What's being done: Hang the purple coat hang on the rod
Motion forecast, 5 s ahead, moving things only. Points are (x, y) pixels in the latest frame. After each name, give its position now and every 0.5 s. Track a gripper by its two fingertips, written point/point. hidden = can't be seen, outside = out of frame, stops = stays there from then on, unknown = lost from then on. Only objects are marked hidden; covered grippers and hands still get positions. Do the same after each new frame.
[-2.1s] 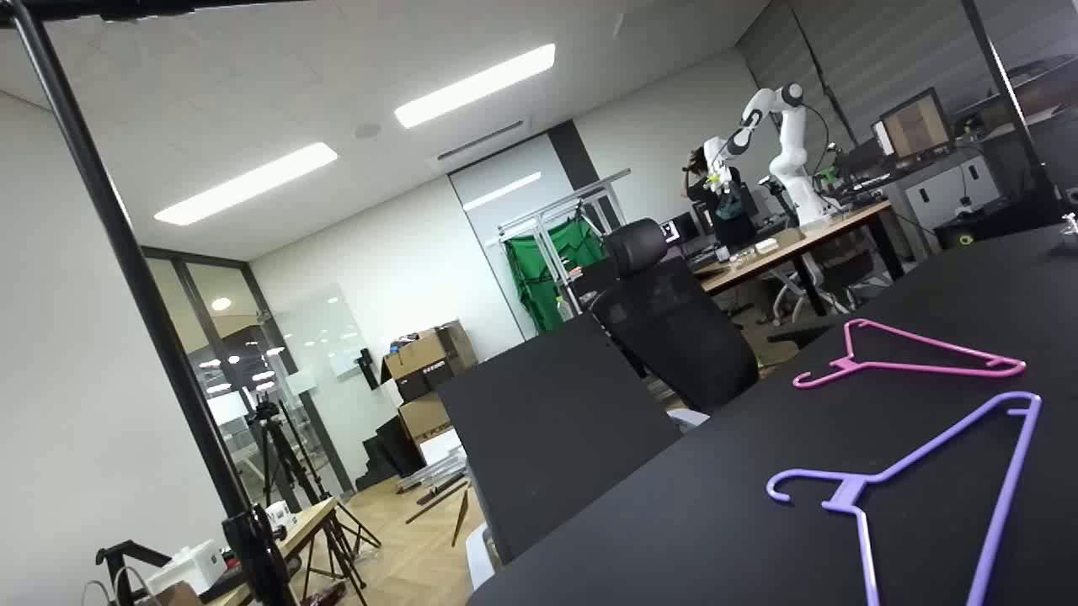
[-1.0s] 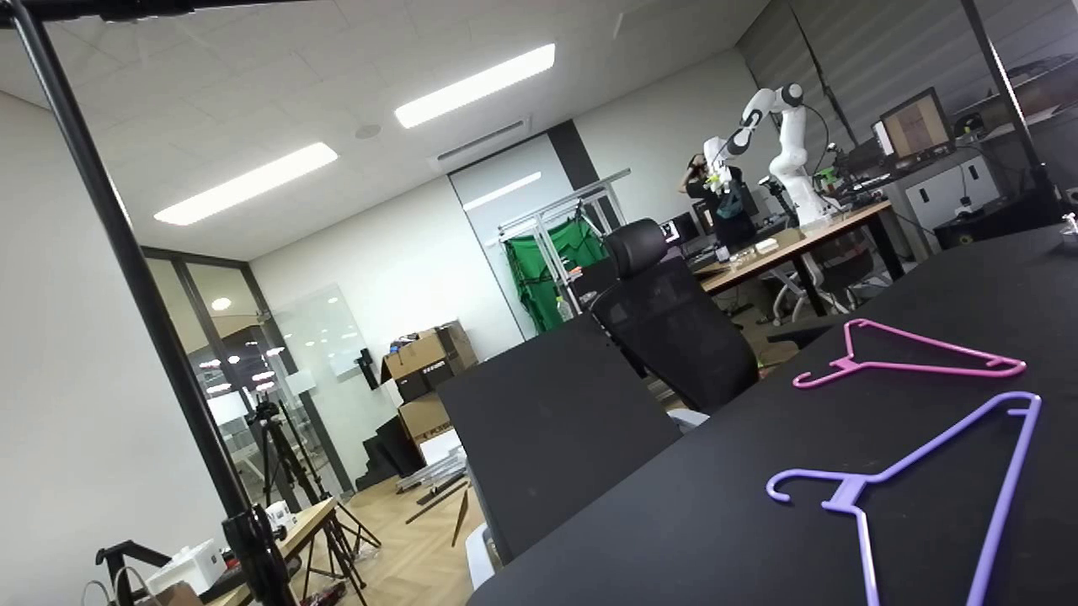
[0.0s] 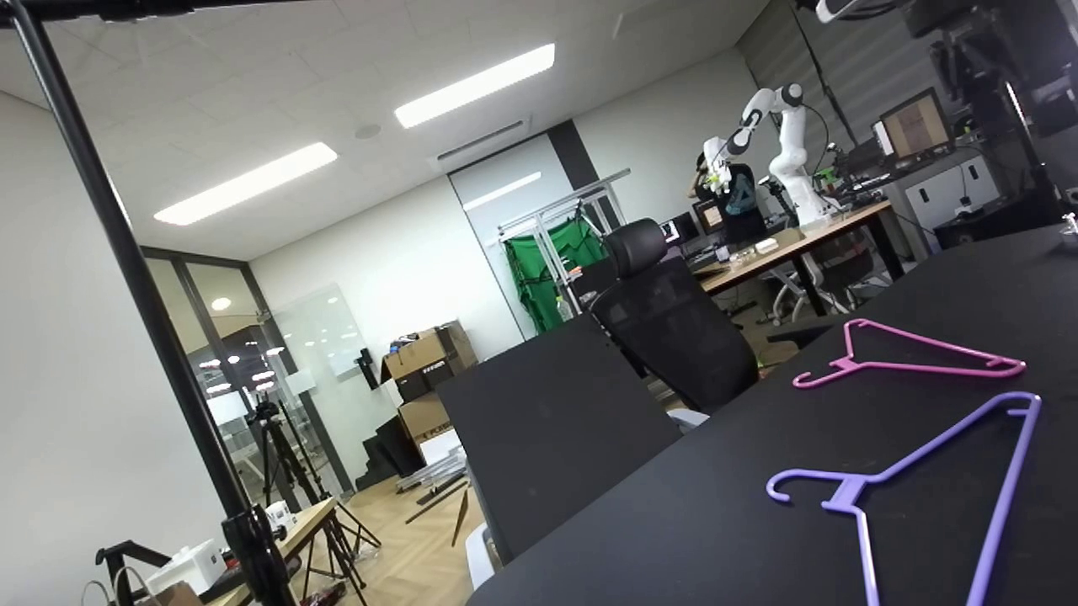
black robot gripper: (964, 111)/(1021, 109) (939, 144)/(998, 147) (914, 177)/(975, 185) (884, 230)/(949, 241) (839, 358)/(914, 368) (834, 446)/(896, 462) (858, 474)/(873, 480) (854, 466)/(866, 470) (840, 457)/(868, 460) (815, 450)/(872, 457) (790, 451)/(864, 466)

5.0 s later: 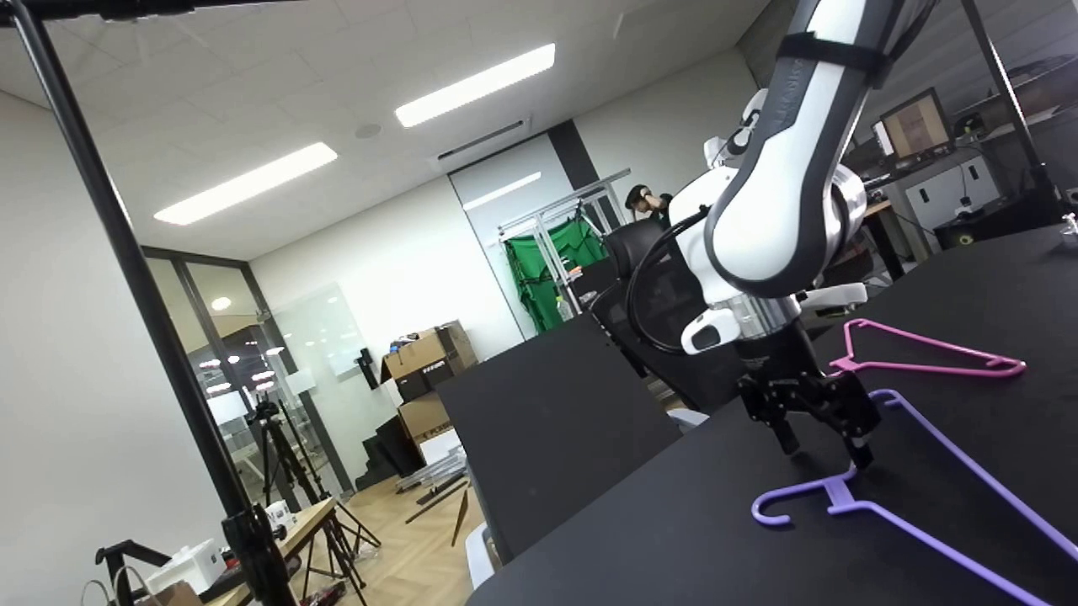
purple coat hanger: (933, 512) (902, 509) (829, 508) (772, 442) (753, 317) (759, 188) (768, 94) (761, 40) (734, 11) (706, 25) (683, 26)
black robot gripper: (790, 451)/(864, 466) (801, 467)/(828, 468) (796, 464)/(809, 464) (770, 401)/(778, 401) (751, 283)/(760, 282) (754, 161)/(762, 159) (761, 73)/(770, 71) (765, 37)/(776, 34) outside (679, 19)/(689, 15) (663, 13)/(673, 10)

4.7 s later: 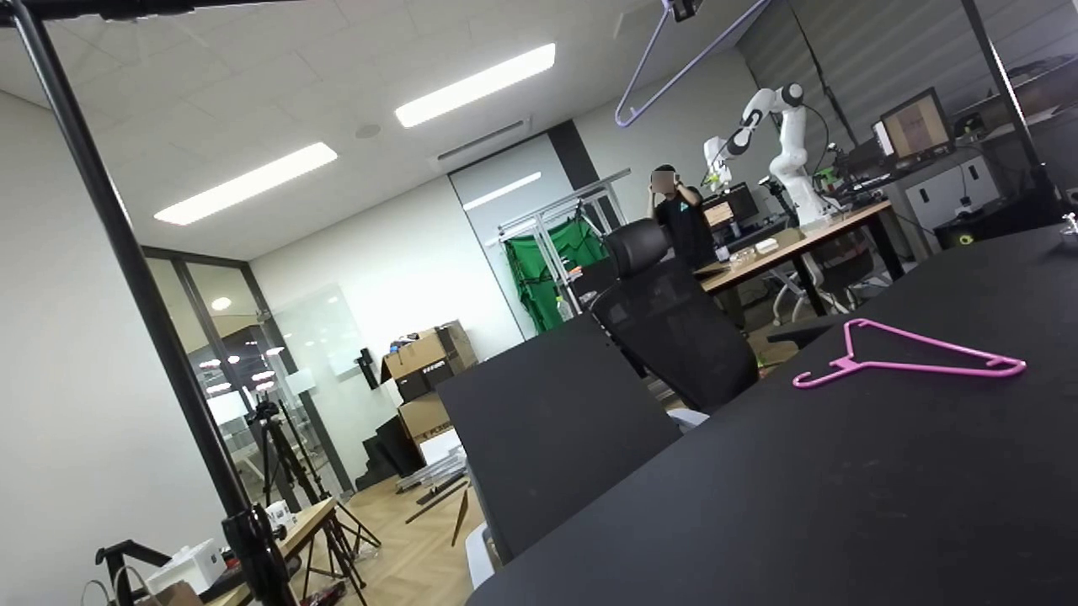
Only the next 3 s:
purple coat hanger: (697, 30) (676, 24) (658, 23) (651, 32) (643, 27) (637, 32) (638, 44)
black robot gripper: (679, 19)/(689, 15) (655, 11)/(666, 7) (636, 10)/(646, 7) (627, 28)/(637, 24) (616, 25)/(627, 22) (610, 30)/(620, 26) (610, 44)/(620, 40)

